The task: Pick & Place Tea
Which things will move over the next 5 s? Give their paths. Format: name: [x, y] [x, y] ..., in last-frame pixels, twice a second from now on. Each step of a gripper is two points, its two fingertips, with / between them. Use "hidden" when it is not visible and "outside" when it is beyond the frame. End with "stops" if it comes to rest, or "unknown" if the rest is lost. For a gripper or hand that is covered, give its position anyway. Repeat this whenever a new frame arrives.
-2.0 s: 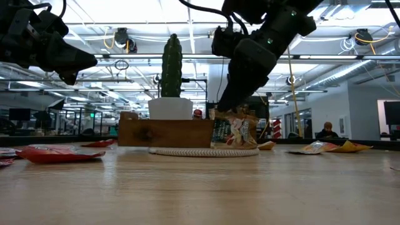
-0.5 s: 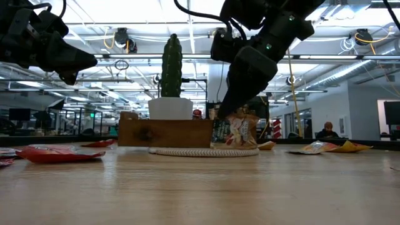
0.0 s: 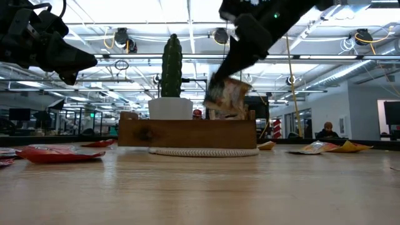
brown cinnamon apple tea packet: [227, 97] [246, 83] [220, 102] [220, 99] [223, 112] [222, 112] [222, 112] [221, 112] [221, 113] [223, 115] [228, 119]
robot's right gripper: [215, 78]/[216, 78] [248, 64]/[248, 64] [224, 80]/[224, 80] [222, 78]/[222, 78] [225, 92]/[225, 92] [229, 93]/[230, 92] [225, 85]/[231, 82] [211, 41]/[215, 40] [218, 113]/[218, 113] [216, 100]/[216, 100] [230, 113]/[230, 113]

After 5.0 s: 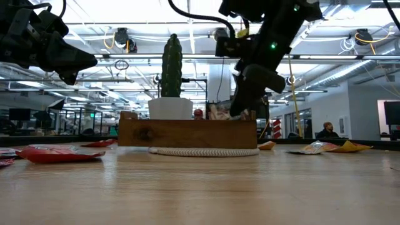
brown cinnamon apple tea packet: [228, 119] [229, 119] [231, 119] [235, 120] [232, 121] [231, 121] [233, 119] [236, 117] stops
wooden tea box: [188, 133] [188, 133] [190, 133] [196, 133] [191, 133] [189, 133] [192, 133] [196, 133] stops
round white woven mat: [204, 151] [204, 151] [207, 151] [213, 152] [209, 151] [206, 151] [208, 151] stops
robot's right gripper: [230, 113]/[230, 113] [233, 122]/[233, 122] [237, 129]/[237, 129] [241, 132]/[241, 132] [240, 143]/[240, 143] [232, 130]/[232, 130] [229, 125]/[229, 125] [234, 118]/[234, 118] [226, 115]/[226, 115] [228, 110]/[228, 110] [224, 80]/[225, 78]

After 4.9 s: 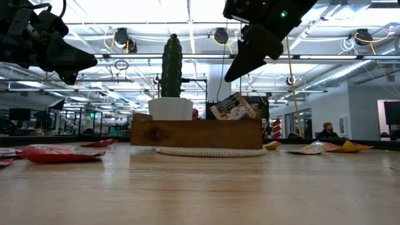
brown cinnamon apple tea packet: [236, 116] [236, 116] [236, 117] [239, 119] [242, 121] [237, 116] [234, 114] [234, 113] [238, 120] [243, 123] [246, 122]
brown tea packet: [239, 124] [239, 124] [239, 124] [240, 124] [241, 124] [242, 124] [242, 124] [242, 124] hidden hidden [250, 123]
wooden tea box: [196, 133] [196, 133] [196, 133] [198, 133] [199, 133] [199, 133] [199, 133] [199, 133] [199, 133] [203, 133] [207, 133]
round white woven mat: [211, 151] [211, 151] [211, 151] [212, 151] [213, 151] [213, 151] [213, 151] [213, 151] [214, 151] [218, 151] [222, 151]
robot's right gripper: [225, 79]/[226, 79] [229, 94]/[232, 92] [231, 96]/[232, 96] [239, 100]/[239, 100] [248, 104]/[248, 104] [240, 100]/[241, 100] [239, 85]/[241, 83] [226, 70]/[226, 70] [238, 129]/[238, 129] [242, 132]/[242, 132] [244, 129]/[244, 129]

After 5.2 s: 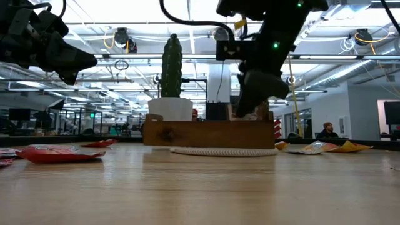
brown cinnamon apple tea packet: hidden hidden hidden hidden hidden hidden [267, 161] [267, 161] [264, 161] [260, 160] [255, 160]
robot's right gripper: [239, 115]/[239, 115] [247, 72]/[247, 72] outside outside outside outside [302, 150]/[302, 150] [237, 110]/[237, 110] [255, 154]/[255, 154] [284, 147]/[284, 147] [219, 65]/[213, 79]

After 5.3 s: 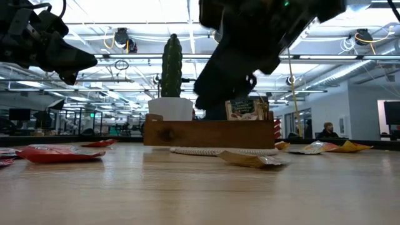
brown cinnamon apple tea packet: [252, 159] [263, 160] [272, 161] [273, 161] [274, 159] [269, 141] [254, 87] [250, 84] [243, 98] [242, 105] [246, 108]
robot's right gripper: [197, 90]/[198, 103] [208, 160]/[208, 161] [226, 130]/[225, 133] [256, 99]/[244, 100] [285, 162]/[266, 156] [302, 186]/[288, 175] [263, 129]/[263, 129] [245, 102]/[245, 102] [233, 111]/[233, 111] [230, 115]/[232, 115] [227, 113]/[231, 111]

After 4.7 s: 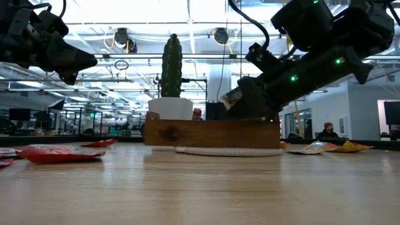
brown cinnamon apple tea packet: [244, 109] [248, 108] [248, 109] [248, 109] [248, 110] [248, 110] [248, 110] [248, 110] [248, 112] [251, 119] [254, 122]
robot's right gripper: [229, 115]/[233, 115] [223, 105]/[228, 104] [224, 70]/[229, 69] [229, 70]/[229, 70] [242, 93]/[242, 93] [250, 97]/[250, 97] [234, 78]/[232, 79] [243, 94]/[241, 94] [245, 93]/[245, 93] [256, 111]/[256, 111] [257, 113]/[257, 112]

